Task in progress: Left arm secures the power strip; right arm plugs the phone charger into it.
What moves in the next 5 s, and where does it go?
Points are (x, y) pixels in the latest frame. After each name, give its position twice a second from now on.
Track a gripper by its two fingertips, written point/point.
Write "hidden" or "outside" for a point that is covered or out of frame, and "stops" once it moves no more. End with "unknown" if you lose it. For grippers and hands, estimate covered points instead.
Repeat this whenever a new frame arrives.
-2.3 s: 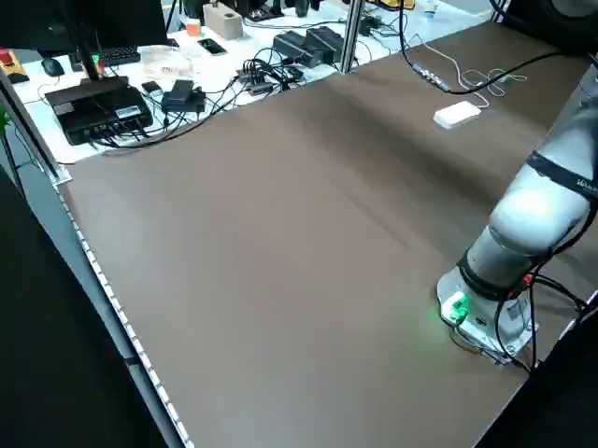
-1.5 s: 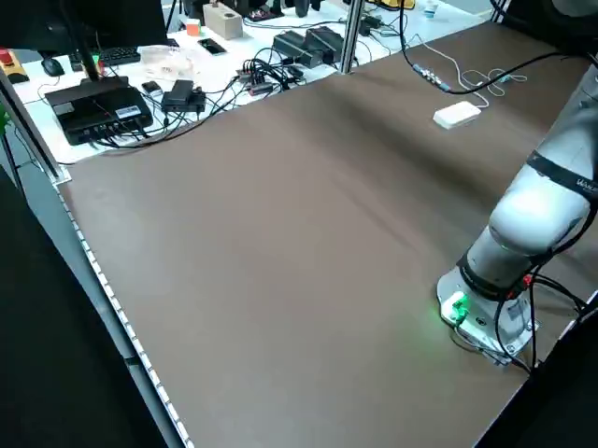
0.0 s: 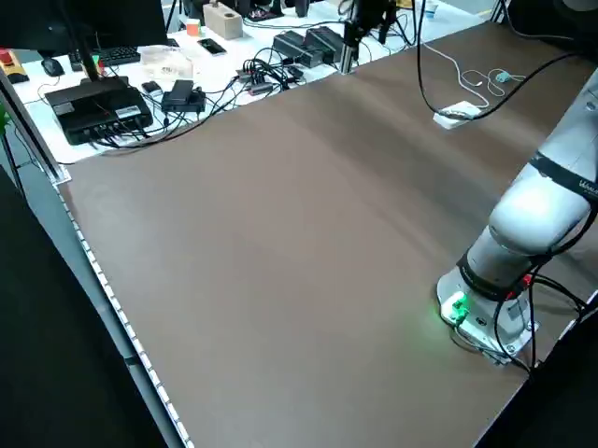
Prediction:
left gripper: (351, 49)/(381, 43) (378, 59)/(402, 48) (404, 70)/(422, 53) (422, 82)/(433, 63) (438, 95)/(442, 75) (447, 107)/(444, 87) (453, 117)/(445, 99) (455, 122)/(445, 105) (454, 123)/(444, 109) stops
right gripper: outside outside (500, 58)/(520, 62) (496, 63)/(517, 68) (493, 69)/(513, 75) (492, 72)/(512, 79) (494, 74)/(511, 80) (495, 75)/(510, 81) (497, 75)/(509, 80) (497, 75)/(506, 79) (493, 75)/(502, 79)

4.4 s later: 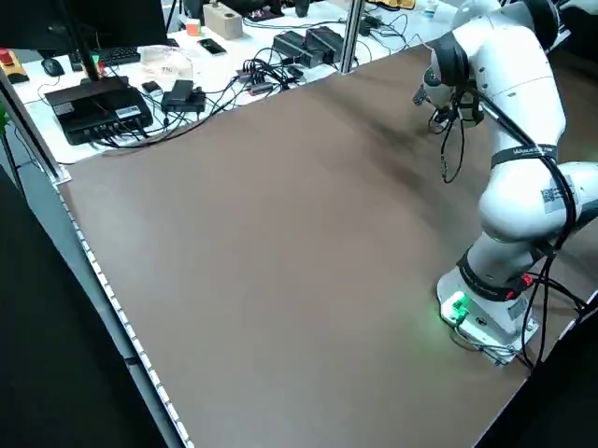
right gripper: (498, 75)/(507, 79) (494, 75)/(503, 79) (489, 75)/(499, 79) (484, 76)/(494, 80) (476, 81)/(485, 86) (471, 85)/(480, 90) (467, 89)/(477, 94) (464, 93)/(473, 98) (462, 95)/(472, 100) stops

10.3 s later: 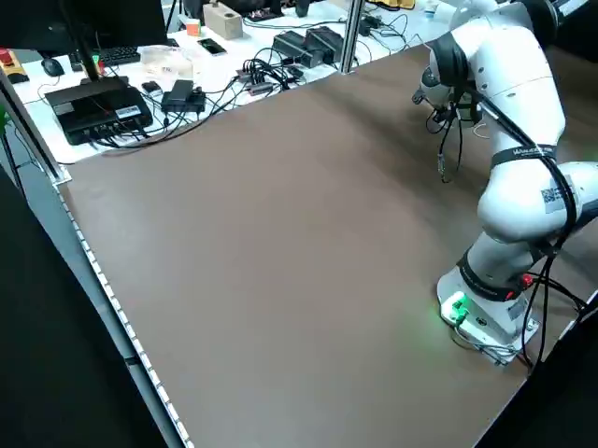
left gripper: (454, 124)/(444, 111) (454, 124)/(444, 111) (454, 124)/(444, 111) (455, 124)/(443, 110) (456, 124)/(442, 106) (453, 118)/(444, 100) (450, 112)/(445, 93) (432, 96)/(447, 86) (402, 75)/(427, 71) (365, 53)/(389, 49) (334, 34)/(356, 31)
right gripper: (461, 104)/(470, 108) (459, 102)/(472, 109) (457, 101)/(474, 109) (456, 98)/(476, 107) (459, 92)/(479, 101) (468, 79)/(488, 88) (477, 67)/(497, 75) (494, 47)/(514, 55) outside outside outside

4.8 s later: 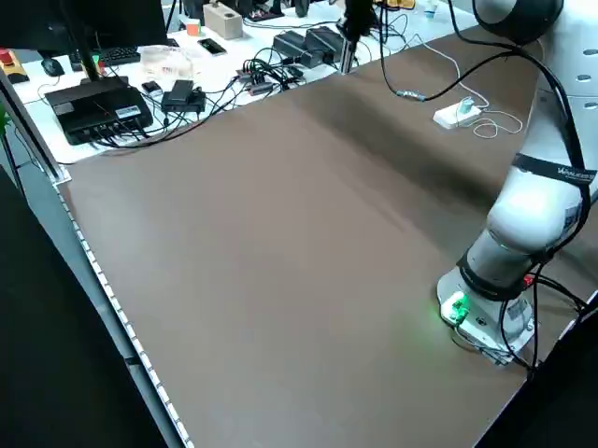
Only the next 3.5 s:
left gripper: (343, 39)/(366, 35) (320, 27)/(342, 24) (298, 15)/(320, 14) (287, 5)/(313, 9) outside outside outside outside

